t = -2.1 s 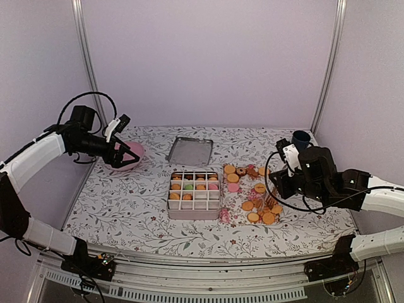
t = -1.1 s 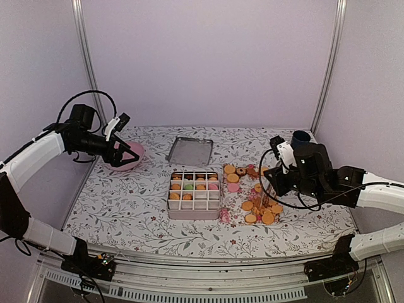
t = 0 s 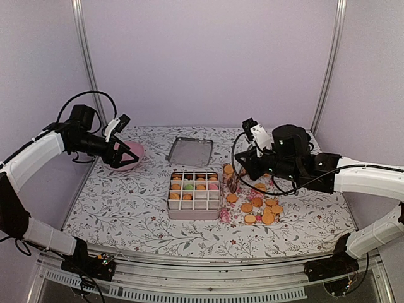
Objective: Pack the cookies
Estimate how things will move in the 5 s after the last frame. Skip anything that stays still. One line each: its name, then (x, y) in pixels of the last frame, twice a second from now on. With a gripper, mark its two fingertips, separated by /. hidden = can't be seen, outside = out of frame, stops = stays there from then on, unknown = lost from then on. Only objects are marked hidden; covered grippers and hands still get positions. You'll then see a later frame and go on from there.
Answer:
metal tongs with white handle: (241, 170) (238, 176) (238, 177) (240, 175) (242, 174) (217, 169) (205, 170) (208, 168) (231, 168) (260, 173) (272, 180)
round orange cookie: (232, 198) (232, 198) (233, 196) (234, 194) (235, 191) (212, 189) (201, 191) (201, 195) stops
robot's left gripper: (129, 150)/(137, 159) (129, 149)/(137, 159) (129, 149)/(137, 159) (129, 149)/(137, 158) (129, 148)/(137, 158) (128, 148)/(137, 159) (127, 148)/(137, 159) (127, 148)/(137, 159) (126, 147)/(136, 158) (122, 146)/(134, 157) (120, 145)/(132, 156)
robot's right gripper: (236, 156)/(241, 153) (231, 161)/(238, 156) (233, 164)/(241, 160) (235, 166)/(241, 163) (238, 160)/(244, 158) (202, 151)/(207, 147) (200, 161)/(205, 157) (201, 163)/(208, 157) (235, 141)/(242, 137) (260, 157)/(267, 155) (272, 167)/(279, 165)

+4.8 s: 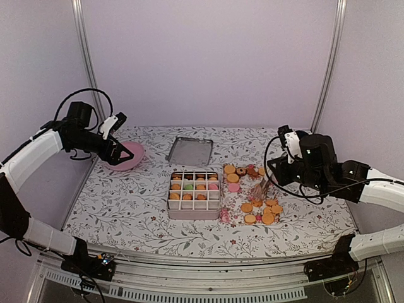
metal tongs with white handle: (269, 178) (276, 184) (284, 186) (288, 188) (279, 184) (265, 176) (250, 168) (236, 165) (228, 167) (222, 167) (226, 161)
round orange cookie: (276, 209) (276, 209) (276, 209) (276, 209) (269, 205) (255, 197) (241, 190) (230, 187) (222, 192) (215, 196) (214, 195)
robot's right gripper: (268, 162)/(275, 160) (274, 168)/(281, 166) (283, 170)/(292, 168) (285, 171)/(294, 169) (284, 175)/(292, 173) (284, 168)/(290, 167) (256, 151)/(262, 149) (220, 149)/(225, 146) (215, 156)/(219, 153) (217, 154)/(223, 150) (221, 149)/(227, 145)

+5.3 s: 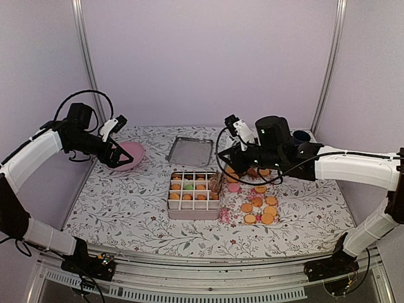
metal tongs with white handle: (223, 167) (222, 170) (251, 169) (259, 181) (256, 186) (250, 173) (240, 158) (188, 173) (179, 178) (178, 179) (181, 195)
round orange cookie: (247, 208) (247, 208) (247, 208) (247, 208) (247, 208) (241, 197) (230, 184) (186, 198) (178, 203) (173, 205) (170, 206)
robot's right gripper: (218, 156)/(224, 152) (217, 157)/(223, 153) (250, 156)/(257, 153) (254, 169)/(261, 166) (252, 174)/(260, 169) (254, 174)/(260, 170) (235, 145)/(241, 142) (178, 167)/(184, 162) (173, 169)/(178, 164) (170, 170)/(178, 163) (181, 152)/(187, 147)

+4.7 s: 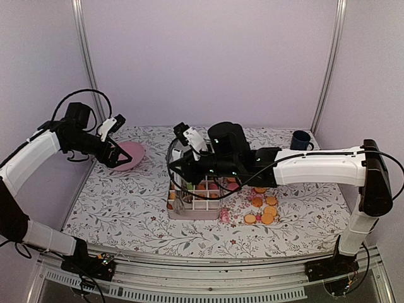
metal tongs with white handle: (178, 179) (188, 208) (212, 233) (213, 250) (213, 250) (212, 250) (211, 249) (211, 244) (209, 235) (206, 227) (200, 220)
robot's left gripper: (118, 148)/(131, 159) (118, 148)/(131, 159) (140, 170)/(147, 185) (150, 184)/(156, 200) (157, 189)/(163, 204) (161, 185)/(166, 201) (158, 182)/(161, 201) (158, 186)/(160, 205) (161, 184)/(162, 205) (173, 200)/(168, 220) (168, 213)/(164, 226)
robot's right gripper: (169, 167)/(177, 160) (195, 147)/(200, 144) (211, 173)/(219, 168) (212, 219)/(219, 208) (224, 247)/(229, 234) (226, 250)/(229, 239) (223, 241)/(226, 231) (224, 244)/(226, 235) (227, 238)/(227, 237) (221, 227)/(222, 227) (217, 227)/(217, 226)

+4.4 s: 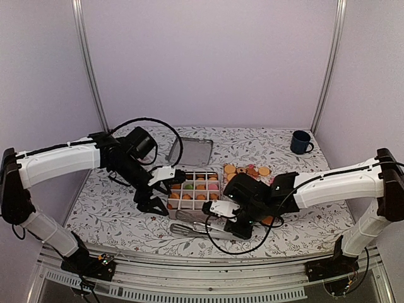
metal tongs with white handle: (207, 229) (201, 222) (196, 215) (192, 201) (199, 158) (202, 134) (200, 133) (198, 133) (196, 132) (193, 129) (192, 129)
robot's left gripper: (170, 194)/(167, 215) (170, 210)/(165, 225) (169, 214)/(167, 221) (169, 214)/(169, 214) (179, 159)/(179, 159) (180, 156)/(180, 156) (177, 155)/(177, 155) (176, 156)/(176, 156) (174, 154)/(174, 154) stops
robot's right gripper: (226, 230)/(226, 229) (218, 227)/(218, 226) (210, 219)/(210, 219) (203, 207)/(216, 188) (234, 128)/(250, 124) (212, 132)/(220, 131) (202, 126)/(207, 126) (198, 124)/(203, 125) (200, 128)/(205, 131) (196, 133)/(201, 136) (194, 126)/(197, 128)

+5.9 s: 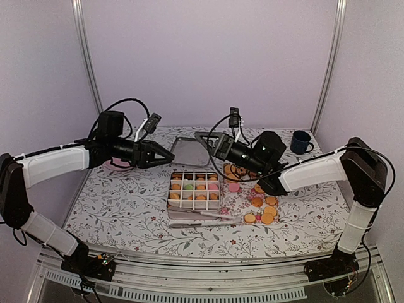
metal tongs with white handle: (205, 218) (218, 267) (218, 268) (218, 268) (218, 268) (218, 268) (217, 262) (215, 246) (211, 237) (206, 236) (201, 234)
robot's left gripper: (173, 157)/(171, 159) (179, 176)/(179, 186) (185, 213)/(182, 226) (172, 208)/(170, 220) (168, 206)/(167, 217) (168, 208)/(166, 219) (168, 208)/(166, 219) (169, 207)/(166, 218) (179, 217)/(176, 227) (178, 228)/(174, 237) (179, 229)/(178, 233)
robot's right gripper: (196, 135)/(199, 136) (215, 149)/(220, 149) (217, 226)/(225, 214) (229, 278)/(228, 264) (226, 278)/(224, 266) (227, 277)/(225, 265) (227, 275)/(227, 274) (229, 260)/(229, 259) (220, 240)/(220, 239) (217, 241)/(217, 240) (214, 239)/(214, 239)

